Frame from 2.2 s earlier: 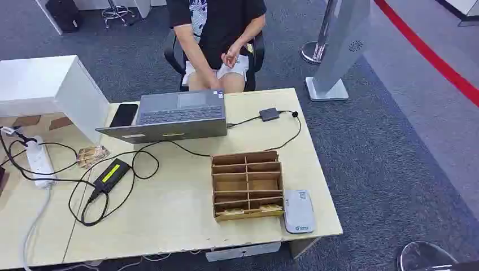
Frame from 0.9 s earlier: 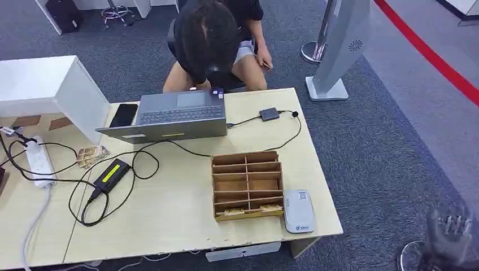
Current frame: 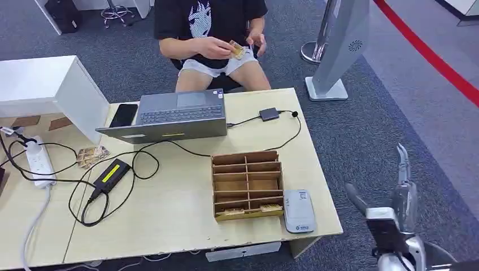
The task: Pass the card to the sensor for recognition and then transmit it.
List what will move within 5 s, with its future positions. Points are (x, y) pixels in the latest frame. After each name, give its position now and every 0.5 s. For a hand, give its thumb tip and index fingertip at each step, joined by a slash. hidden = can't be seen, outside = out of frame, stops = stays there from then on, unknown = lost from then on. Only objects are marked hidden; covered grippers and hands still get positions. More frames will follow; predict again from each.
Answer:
yellow printed card: (237, 50) (253, 63) (293, 90) (287, 94) (280, 98) (286, 139) (310, 195) (322, 207) (314, 210) (310, 212) (313, 203)
robot hand: (349, 186)/(399, 145) (316, 157)/(348, 114) (296, 107)/(306, 59) (287, 105)/(295, 72) (278, 103)/(284, 85) (282, 142)/(286, 129) (307, 196)/(309, 185) (320, 206)/(320, 197) (311, 210)/(311, 200) (308, 212)/(307, 202) (311, 202)/(310, 193)
human hand on the left: (231, 48)/(235, 50) (242, 56)/(244, 61) (280, 79)/(283, 84) (219, 75)/(218, 81) (159, 70)/(154, 78) (134, 90)/(128, 99) outside (165, 87)/(163, 93) (210, 60)/(212, 68) (215, 59)/(218, 67) (209, 67)/(212, 76)
human hand on the right: (249, 40)/(259, 54) (263, 59)/(269, 65) (260, 61)/(266, 67) (259, 57)/(264, 62) (258, 53)/(263, 57) (252, 54)/(258, 57) (248, 59)/(254, 62) (246, 63)/(252, 67) (226, 54)/(226, 61) (220, 57)/(217, 65) (217, 61)/(217, 70)

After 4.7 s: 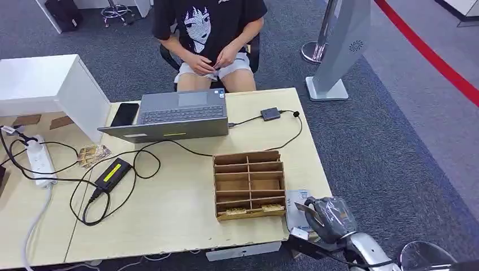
yellow printed card: (309, 213) (315, 196) (298, 144) (272, 95) (256, 93) (238, 68) (218, 50) (209, 54) (209, 55) (210, 58) (212, 58)
robot hand: (308, 212)/(306, 202) (313, 196)/(312, 187) (297, 145)/(297, 134) (273, 99)/(273, 88) (259, 98)/(256, 84) (247, 117)/(238, 77) (255, 139)/(251, 88) (282, 203)/(284, 159) (269, 234)/(262, 192) (269, 230)/(261, 192) (275, 215)/(271, 207)
human hand on the left: (211, 61)/(215, 70) (207, 71)/(209, 79) (215, 57)/(218, 63) (247, 73)/(252, 79) (246, 84)/(250, 91) (228, 65)/(230, 71) (213, 52)/(210, 58) (207, 54)/(205, 61) (207, 56)/(207, 64) stops
human hand on the right: (219, 60)/(216, 68) (216, 61)/(218, 72) (220, 58)/(221, 73) (217, 63)/(219, 75) (222, 62)/(223, 71) (223, 61)/(223, 72) (223, 56)/(217, 64) (212, 51)/(209, 57) (211, 52)/(207, 60) (213, 55)/(210, 62) (213, 54)/(211, 63)

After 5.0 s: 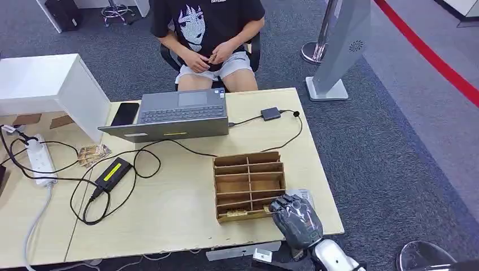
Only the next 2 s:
yellow printed card: (212, 58) (215, 59) (227, 60) hidden hidden
yellow printed card: (274, 210) (277, 203) (284, 183) (277, 130) (265, 93)
robot hand: (275, 215)/(271, 207) (278, 209)/(274, 200) (291, 191)/(289, 183) (283, 133)/(283, 124) (268, 95)/(270, 85)
human hand on the left: (209, 59)/(209, 67) (208, 59)/(209, 67) (205, 53)/(207, 62) (232, 69)/(225, 85) (253, 81)/(248, 94)
human hand on the right: (213, 54)/(211, 63) (214, 54)/(211, 63) (216, 57)/(213, 65) (225, 57)/(225, 65) (234, 54)/(236, 63)

